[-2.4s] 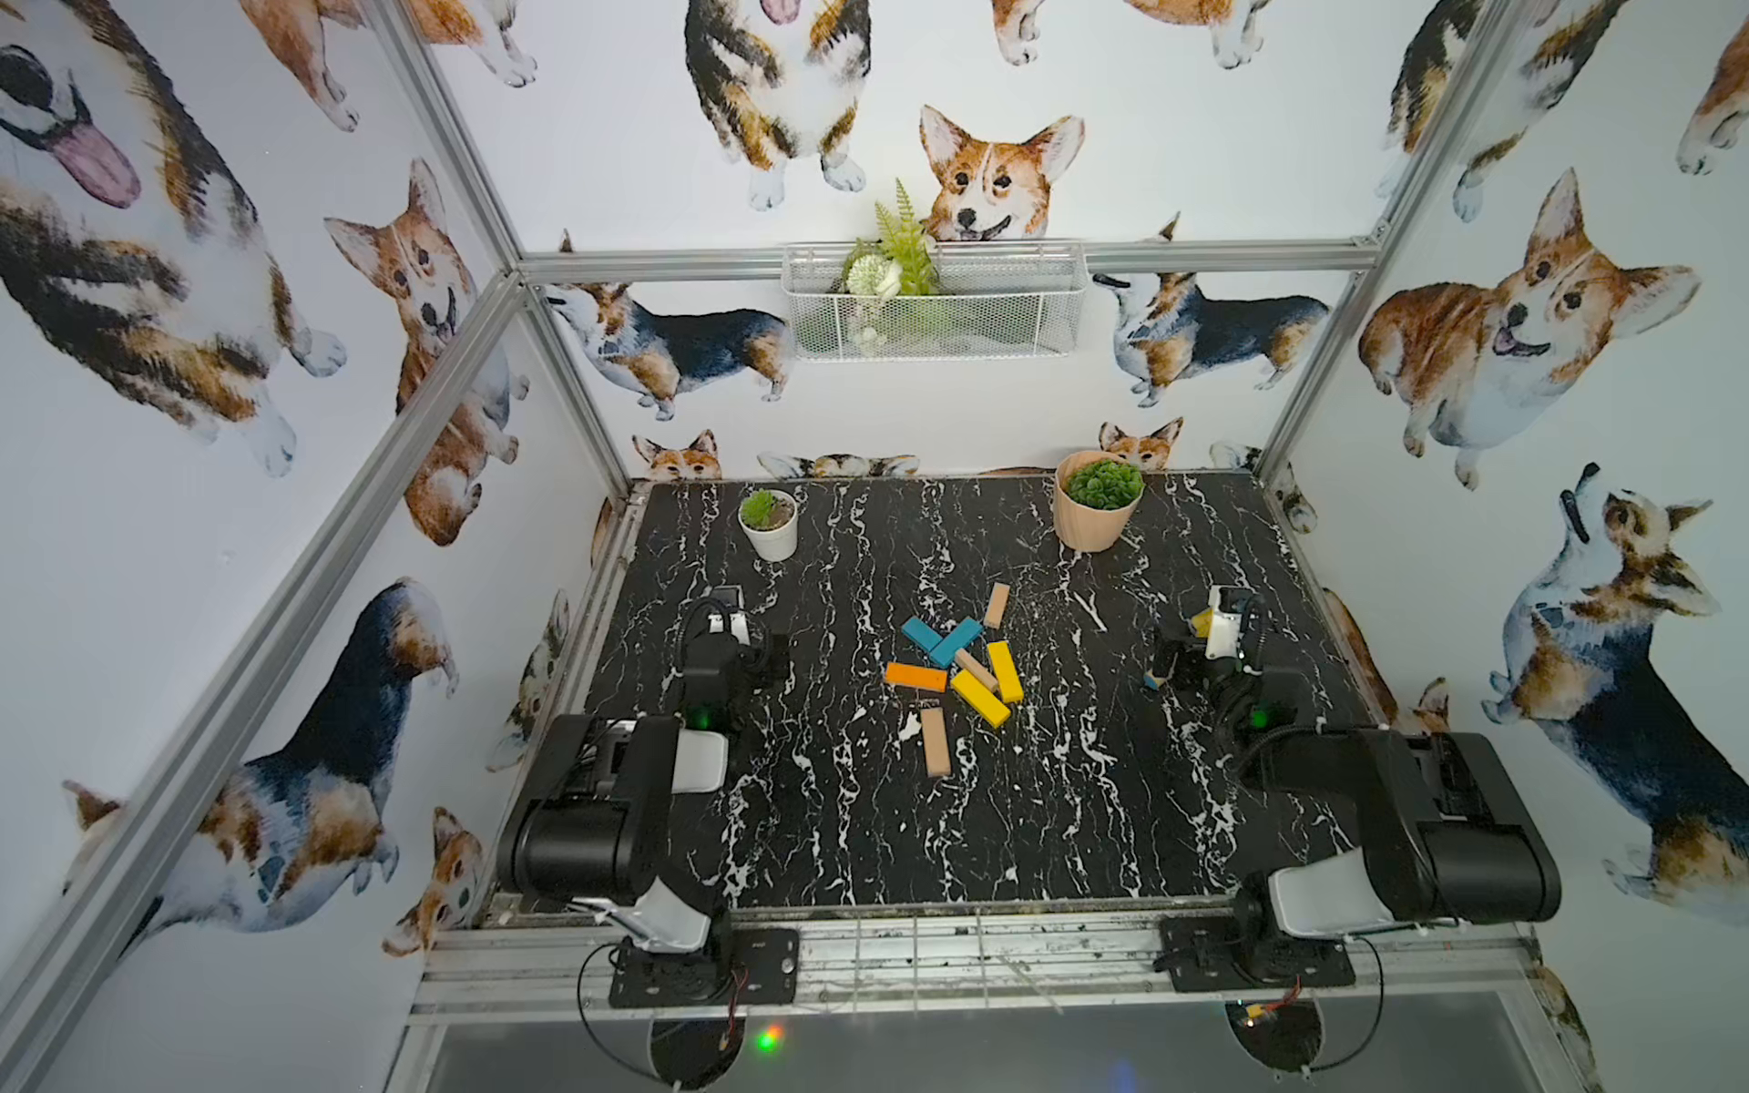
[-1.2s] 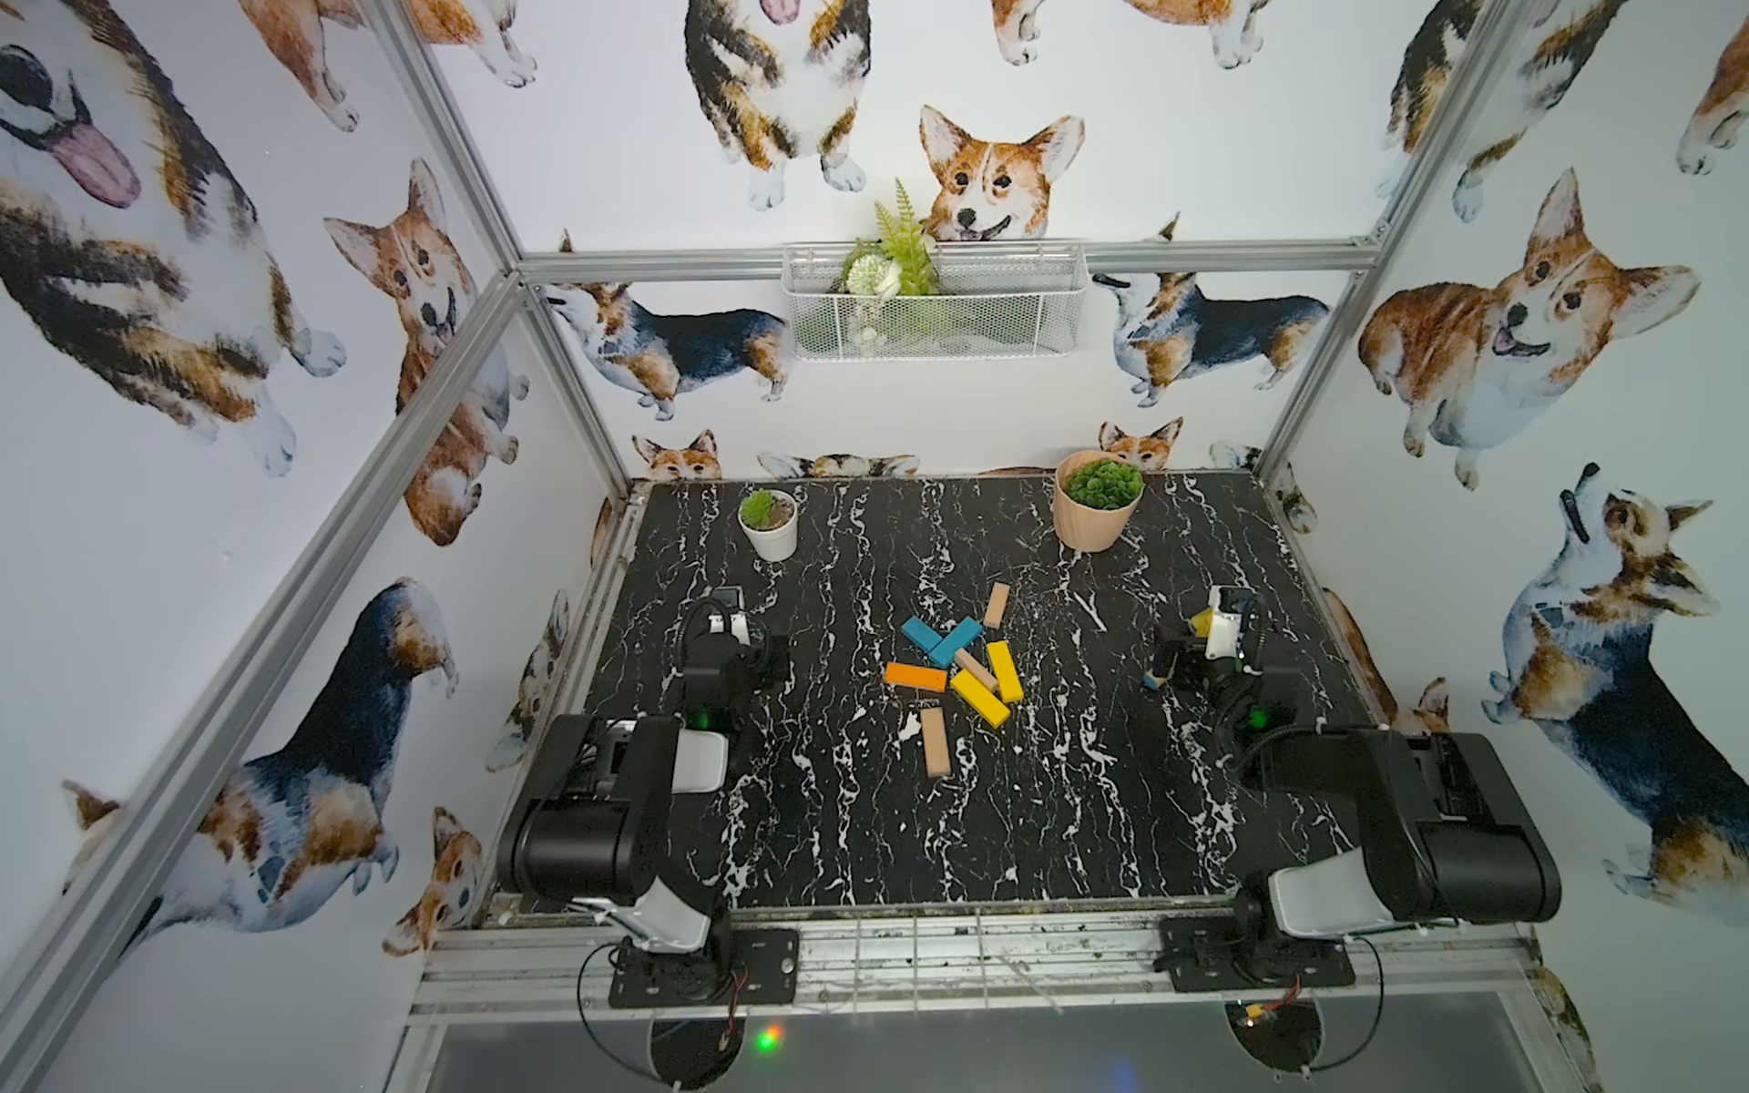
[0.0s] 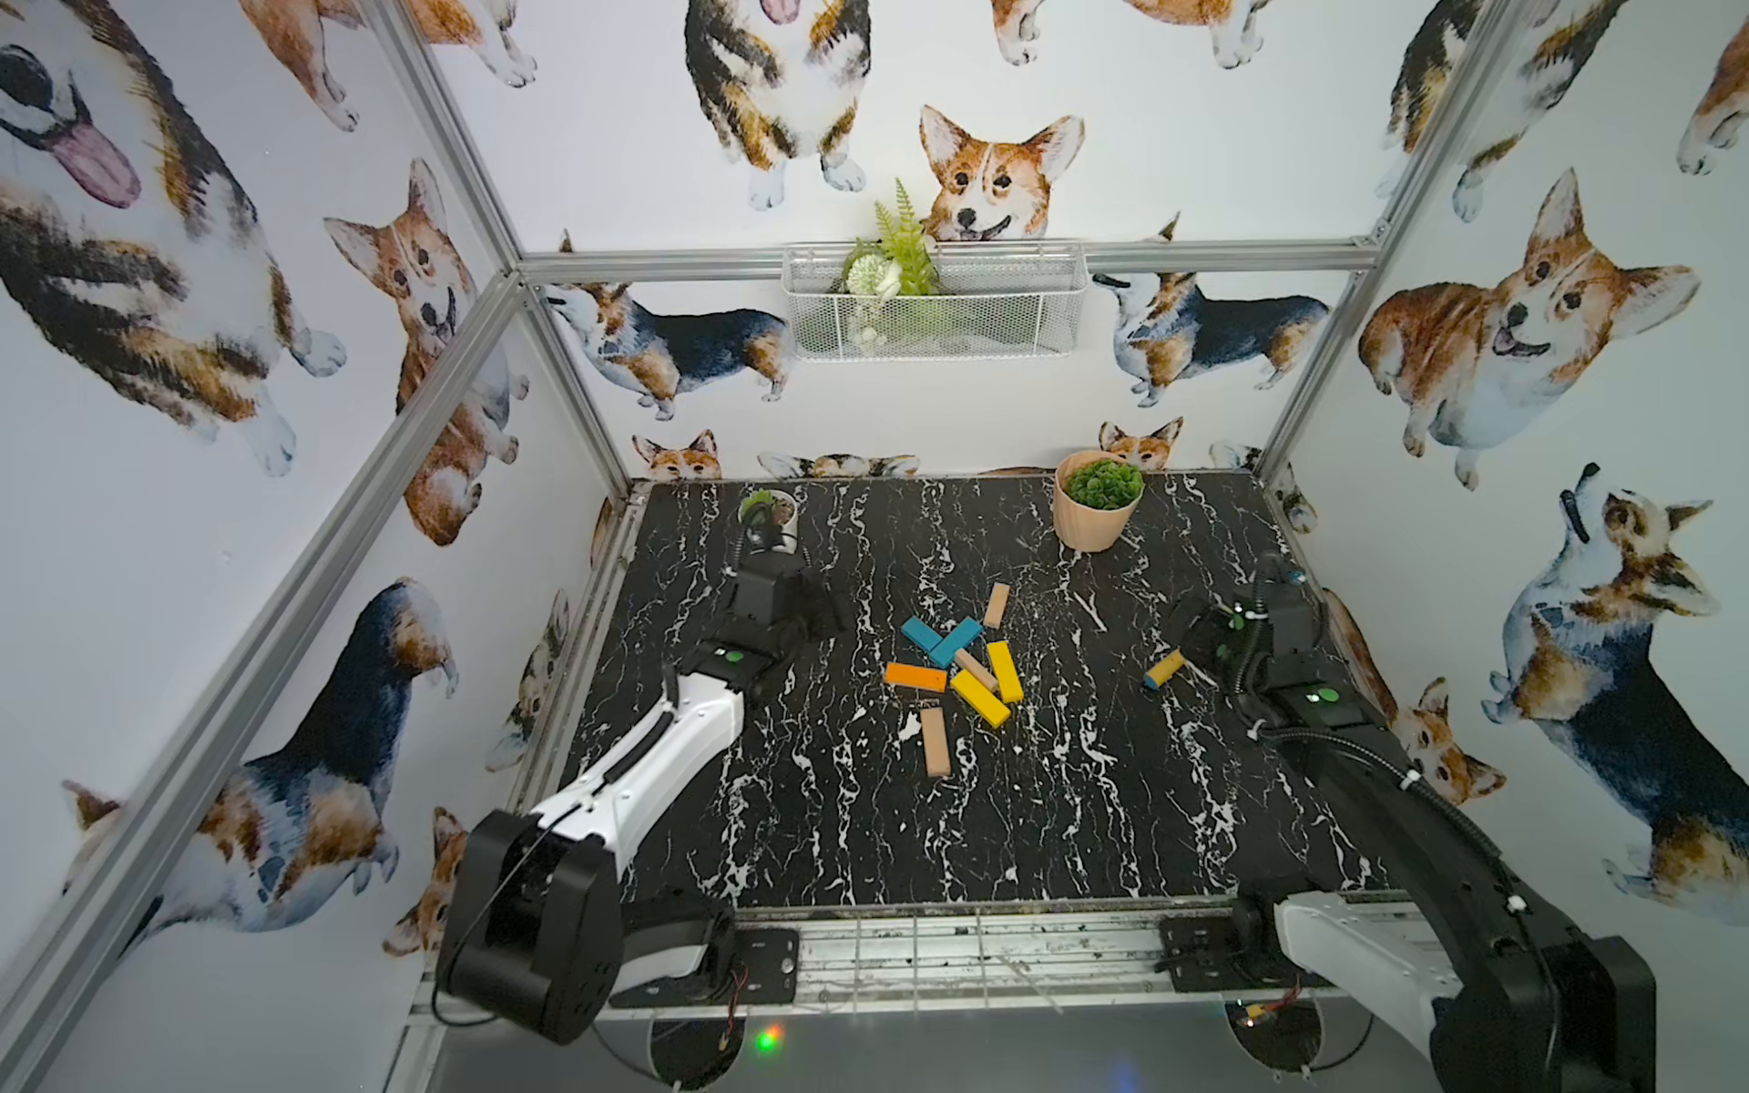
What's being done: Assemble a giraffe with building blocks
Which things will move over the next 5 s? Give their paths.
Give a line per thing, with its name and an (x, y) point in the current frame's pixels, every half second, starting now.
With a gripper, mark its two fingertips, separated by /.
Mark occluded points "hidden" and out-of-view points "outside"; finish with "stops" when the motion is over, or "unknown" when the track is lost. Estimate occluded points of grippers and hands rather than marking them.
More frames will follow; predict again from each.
left gripper: (814, 609)/(839, 626) (907, 631)/(932, 645) (902, 631)/(929, 642) (903, 638)/(929, 648) (905, 645)/(929, 653) (894, 631)/(918, 637) (899, 639)/(924, 645) (897, 641)/(922, 647) (895, 623)/(920, 628) (894, 591)/(919, 594) (881, 580)/(906, 583)
right gripper: (1175, 645)/(1197, 607) (1099, 675)/(1107, 634) (1096, 680)/(1104, 637) (1089, 682)/(1096, 637) stops

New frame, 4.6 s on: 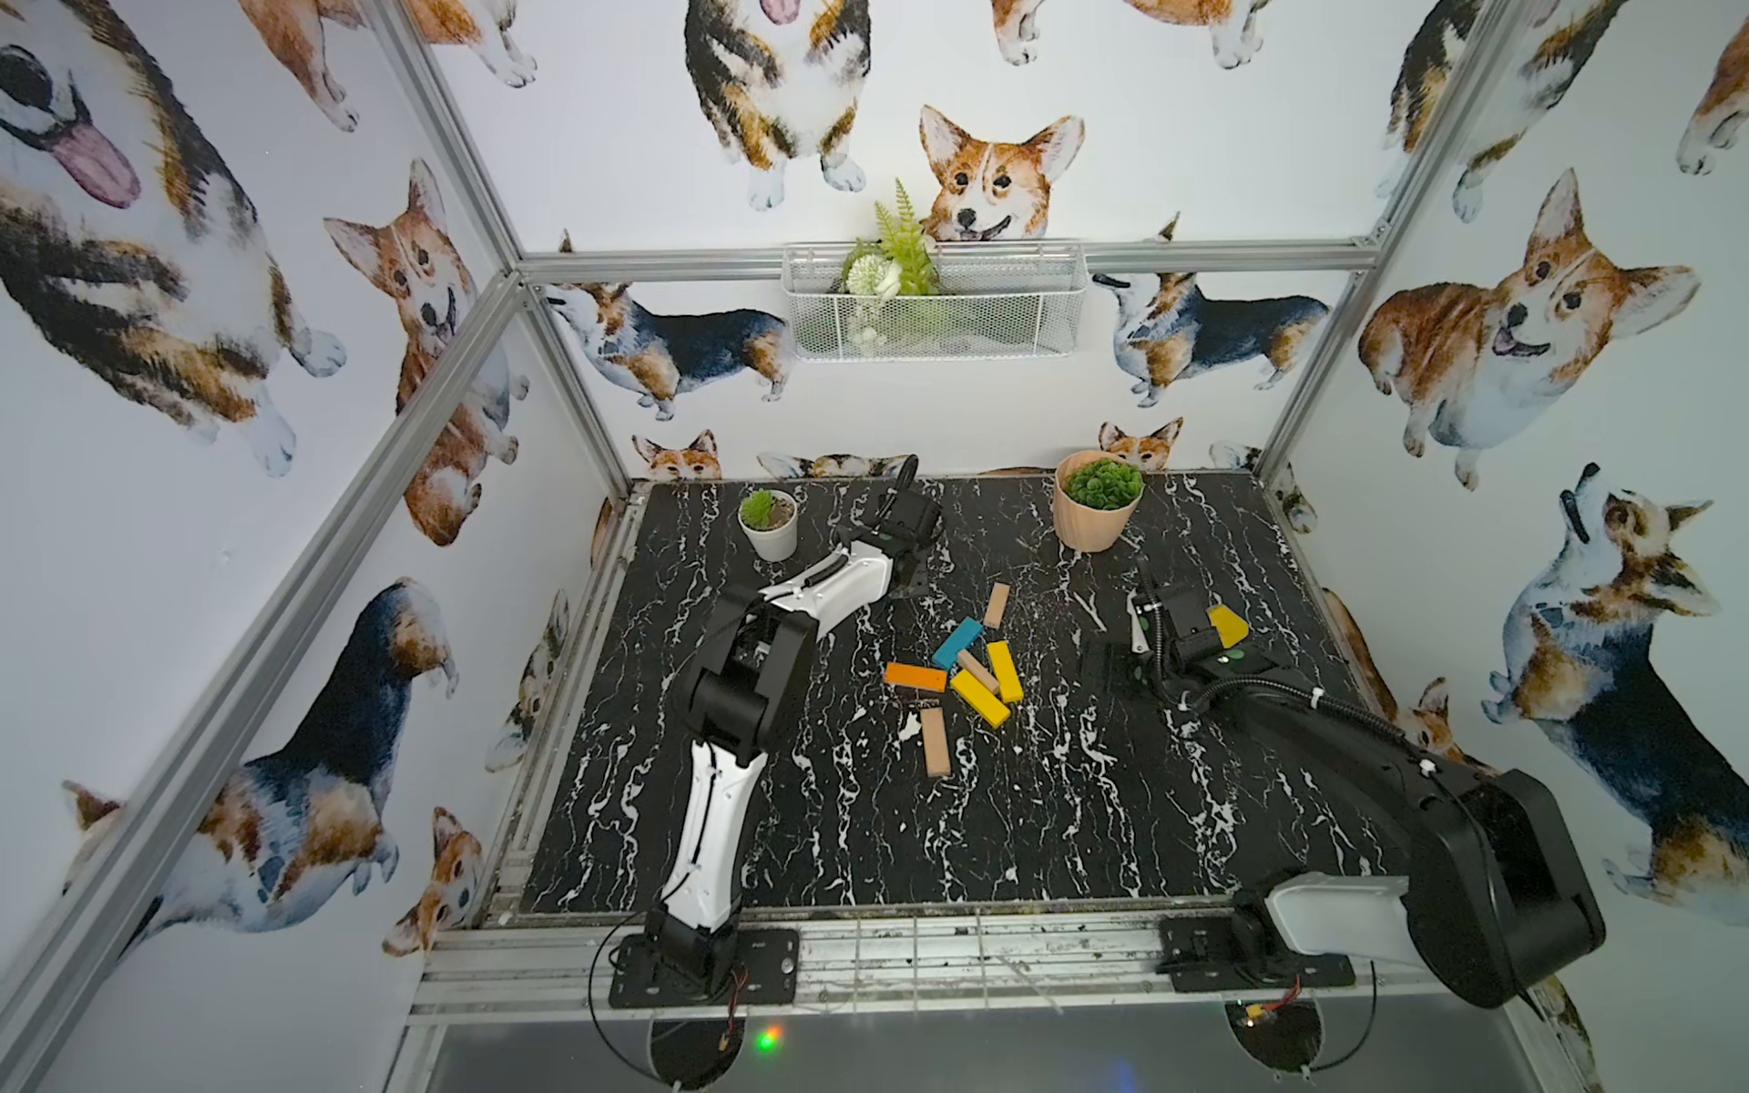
long teal block: (954, 642) (954, 642) (954, 642) (954, 642) (954, 642) (954, 642) (951, 641) (948, 640) (936, 629) (917, 597) (914, 594)
left gripper: (894, 585)/(918, 587) (878, 579)/(903, 582) (872, 577)/(896, 579) (871, 593)/(895, 600) (869, 620)/(893, 634) (867, 648)/(891, 668) (852, 656)/(876, 677) (833, 659)/(858, 679) stops
right gripper: (1082, 680)/(1088, 637) (1082, 682)/(1088, 637) (1082, 681)/(1088, 637) (1052, 670)/(1063, 637) (1003, 652)/(1022, 637) (953, 635)/(981, 637) (937, 634)/(968, 636) (931, 637)/(963, 635) (920, 628)/(953, 621) (903, 601)/(933, 591) (900, 599)/(930, 588)

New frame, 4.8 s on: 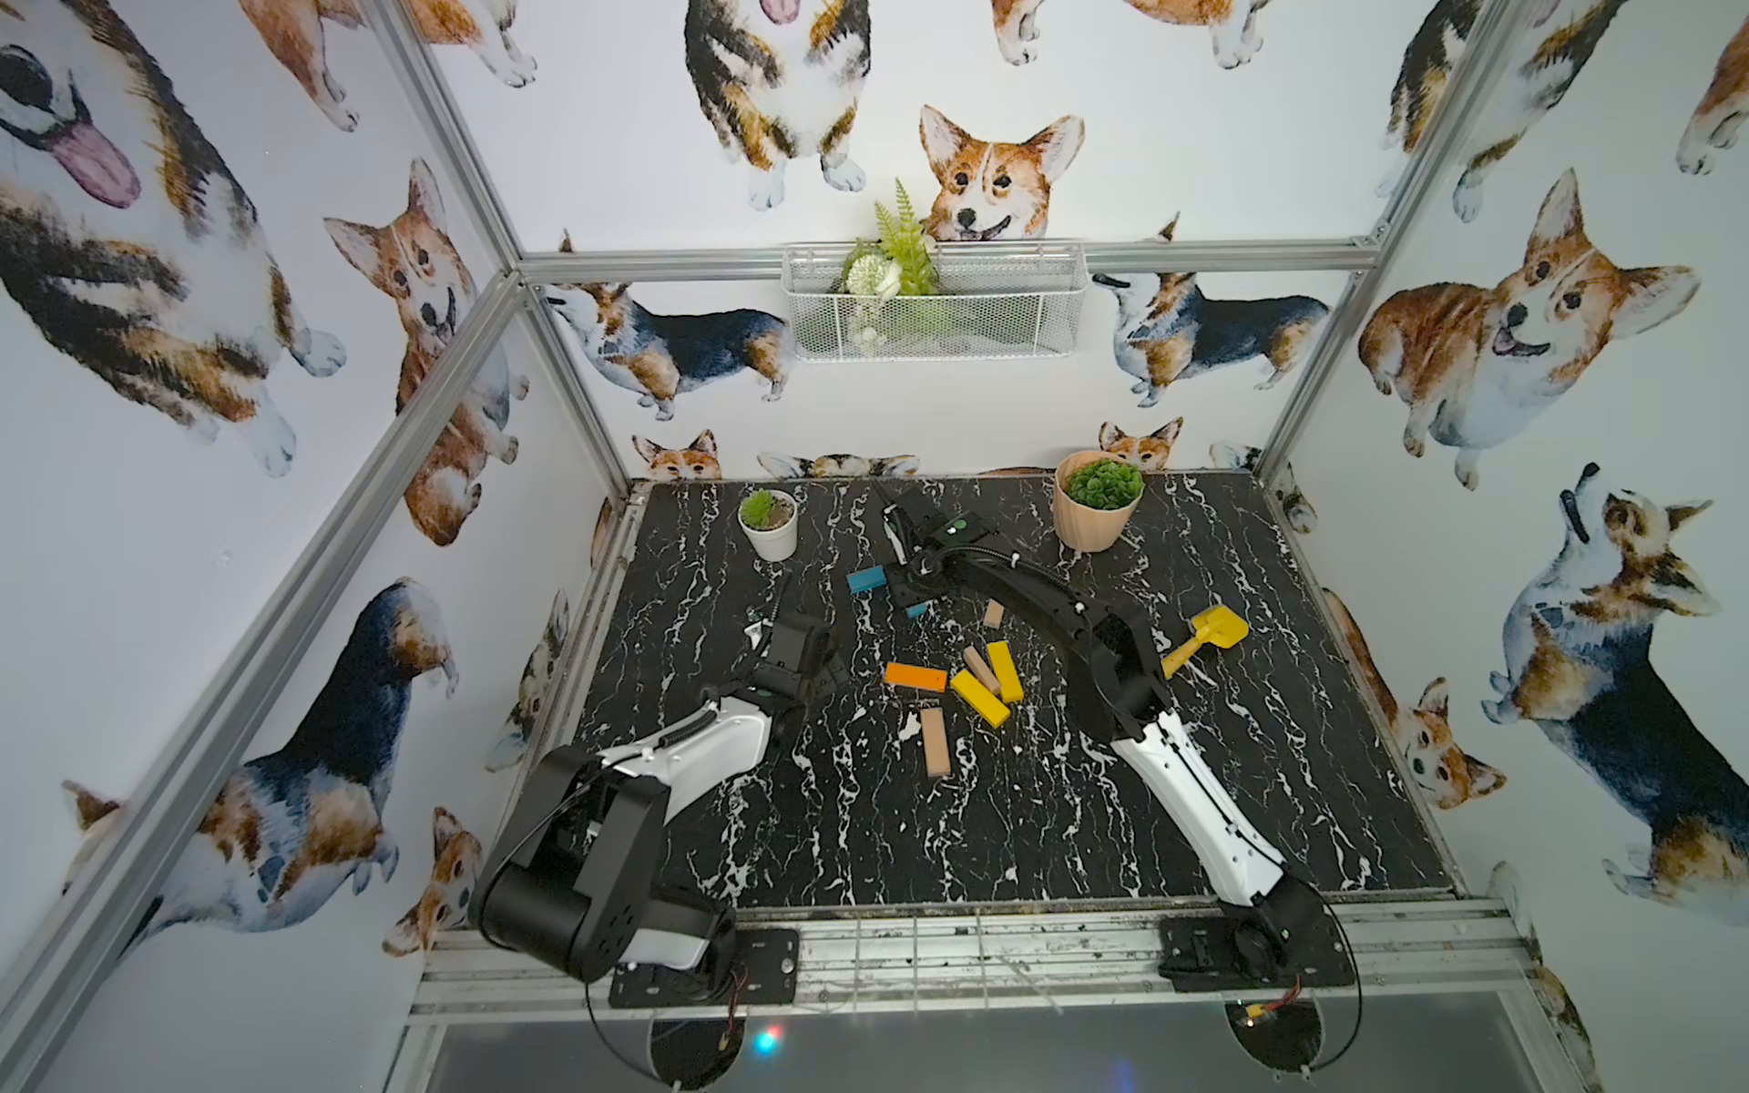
right gripper: (899, 598)/(929, 587) (901, 601)/(931, 590) (902, 606)/(932, 595) (902, 600)/(930, 589) (893, 595)/(921, 584) (889, 591)/(916, 580) (885, 590)/(913, 579) (885, 590)/(913, 579) (885, 590)/(915, 579) (902, 631)/(926, 616) (916, 684)/(932, 661)

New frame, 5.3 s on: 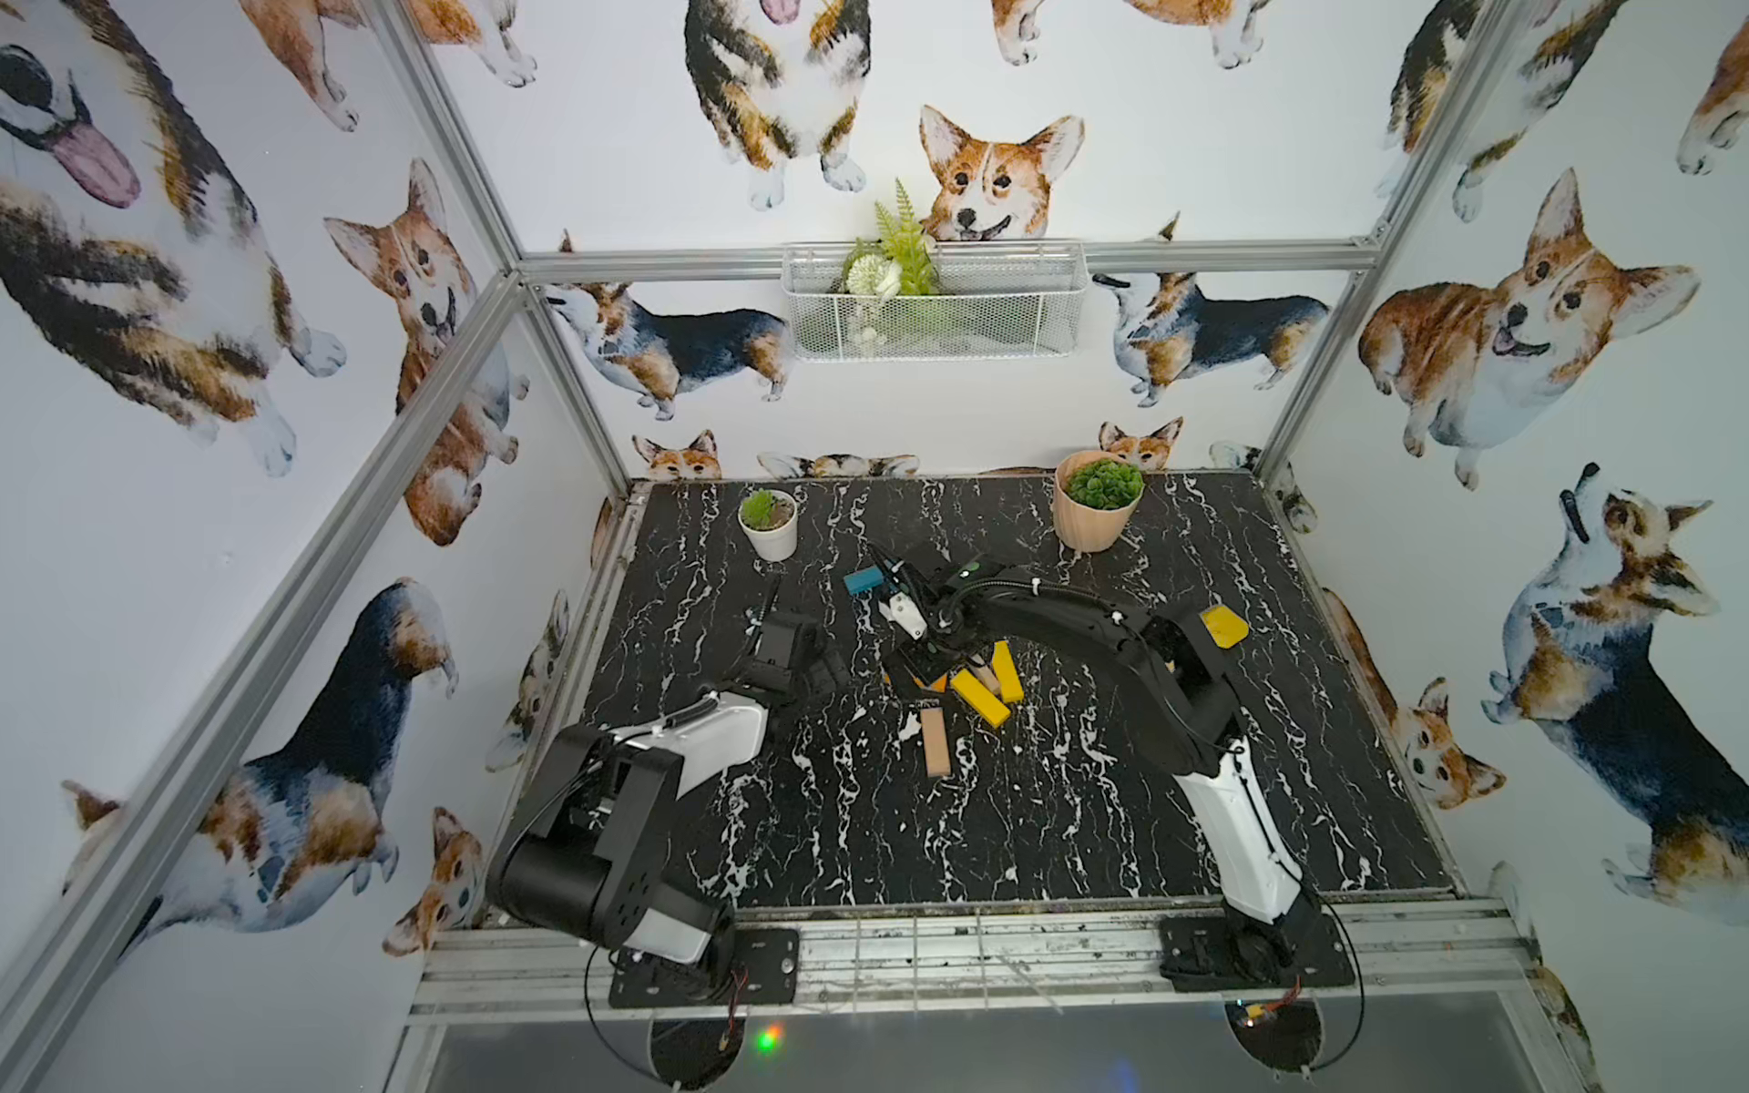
orange block: (915, 678) (913, 678) hidden hidden (931, 629) stops
right gripper: (910, 691)/(926, 664) (908, 688)/(930, 670) (919, 669)/(946, 656) (931, 639)/(959, 628) (917, 639)/(945, 628) (912, 639)/(942, 628) (910, 636)/(940, 625) (910, 634)/(937, 623) (911, 628)/(942, 618) (924, 639)/(961, 626) (953, 687)/(991, 667)

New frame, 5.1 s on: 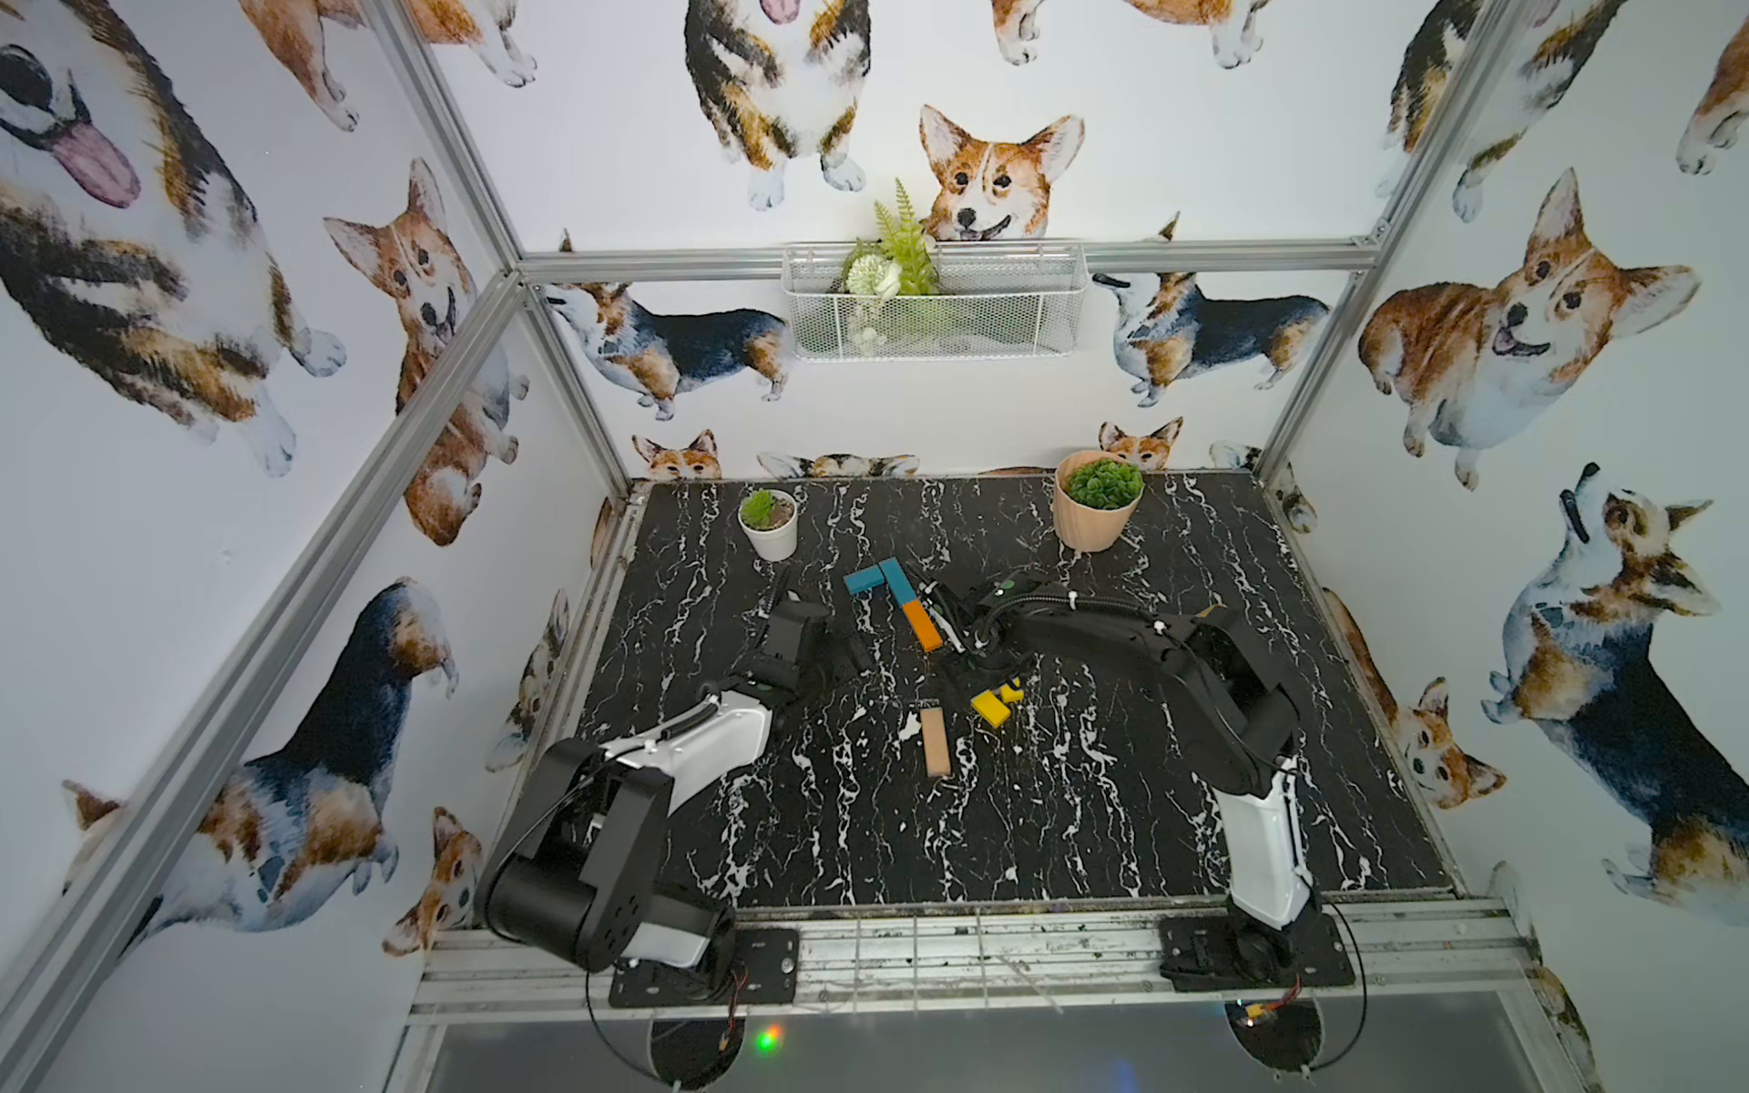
yellow block: (978, 697) (1017, 674) (1071, 667) stops
yellow block: (1003, 669) (1043, 660) (1101, 662) stops
long wooden block: (935, 741) (935, 741) (935, 741) (935, 741) (935, 741) (941, 742) (966, 694) (970, 663) (959, 668) stops
right gripper: (959, 697)/(997, 675) (1002, 668)/(1047, 657) (1053, 659)/(1111, 655) (1001, 696)/(1049, 691) (924, 743)/(957, 735) (928, 751)/(960, 741) (952, 705)/(983, 694) (956, 672)/(986, 661) (946, 675)/(976, 665) stops

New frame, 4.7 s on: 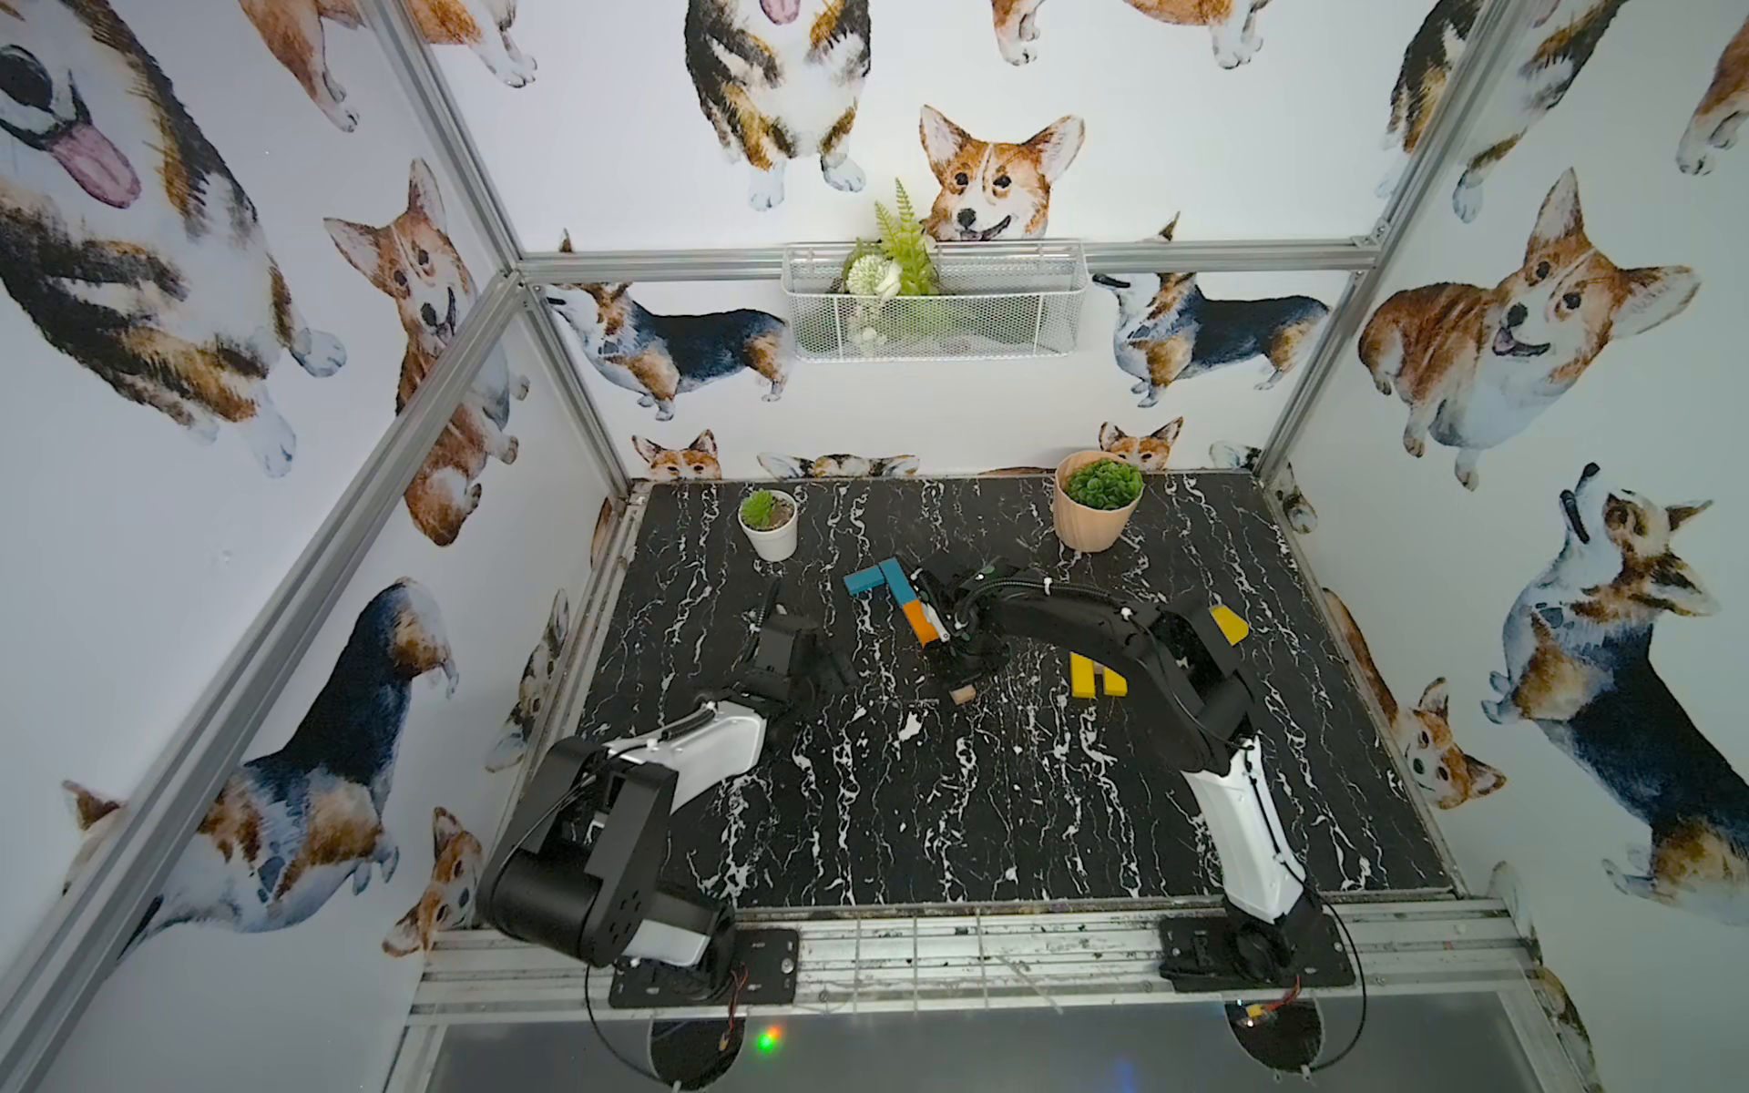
yellow block: (1082, 667) (1082, 667) (1082, 667) (1082, 667) (1082, 667) hidden hidden hidden (1055, 642) (1046, 651) (1008, 664)
left gripper: (823, 656)/(847, 686) (823, 656)/(847, 686) (823, 656)/(847, 686) (885, 640)/(908, 664) (987, 632)/(1011, 646) (1060, 661)/(1089, 666) (1066, 669)/(1094, 677) (1054, 650)/(1071, 666) (1041, 631)/(1049, 656) (1027, 643)/(1041, 667) (992, 656)/(1006, 678)
right gripper: (940, 683)/(970, 672) (937, 680)/(967, 669) (935, 680)/(970, 669) (1054, 684)/(1068, 648) (1129, 692)/(1140, 653) (1151, 700)/(1166, 666) stops

